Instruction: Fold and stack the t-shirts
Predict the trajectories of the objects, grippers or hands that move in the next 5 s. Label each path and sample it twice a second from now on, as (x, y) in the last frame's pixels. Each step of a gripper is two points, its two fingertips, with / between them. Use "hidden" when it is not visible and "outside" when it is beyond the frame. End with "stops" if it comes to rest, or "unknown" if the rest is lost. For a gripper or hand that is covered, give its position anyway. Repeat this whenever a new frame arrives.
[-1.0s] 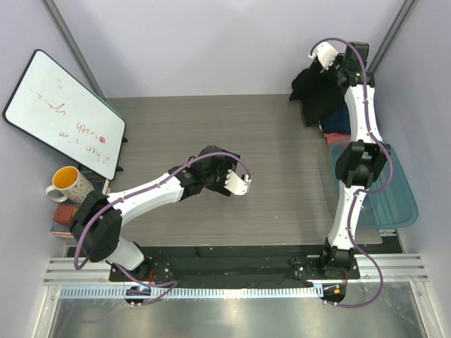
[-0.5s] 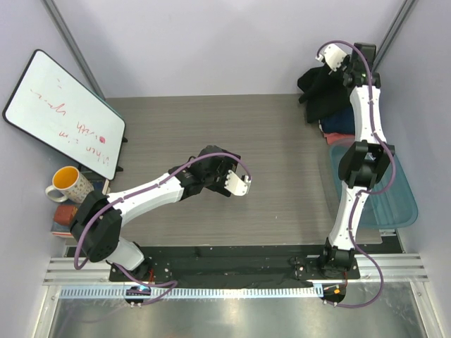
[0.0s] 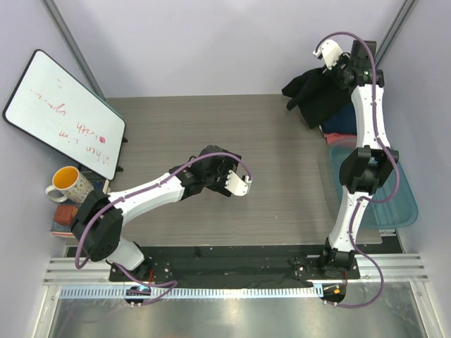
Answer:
black t-shirt: (321, 96) (314, 106) (318, 113) (330, 112) (335, 112) (335, 112) (336, 112) (338, 112) (339, 113) (341, 111) (342, 108)
robot's left gripper: (225, 151)/(220, 174) (224, 150)/(220, 173) (223, 151)/(219, 174) (222, 151)/(218, 174) (221, 151)/(217, 174) (221, 153)/(217, 176) (216, 153)/(213, 177) (205, 156)/(204, 179) (206, 147)/(204, 170) (208, 144)/(206, 167) (209, 143)/(207, 166)
robot's right gripper: (338, 75)/(339, 74) (326, 88)/(327, 87) (328, 96)/(329, 95) (366, 88)/(367, 88) (367, 114)/(385, 102) (380, 97)/(400, 84) (392, 94)/(414, 82) (326, 114)/(332, 107) (327, 119)/(328, 118) (330, 111)/(330, 110) (342, 83)/(342, 83)

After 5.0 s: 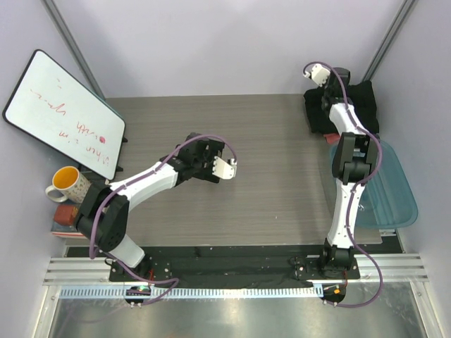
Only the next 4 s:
robot's left gripper: (209, 143)/(207, 165) (209, 142)/(207, 165) (208, 142)/(207, 165) (209, 139)/(208, 162) (210, 141)/(208, 164) (212, 143)/(210, 166) (212, 142)/(210, 165) (211, 141)/(210, 164) (179, 85)/(199, 102)
robot's right gripper: (341, 84)/(341, 84) (326, 89)/(326, 89) (315, 100)/(315, 100) (325, 85)/(325, 85) (320, 94)/(320, 94) (318, 84)/(318, 84) (312, 89)/(312, 89) (310, 94)/(310, 94) (303, 65)/(326, 50)

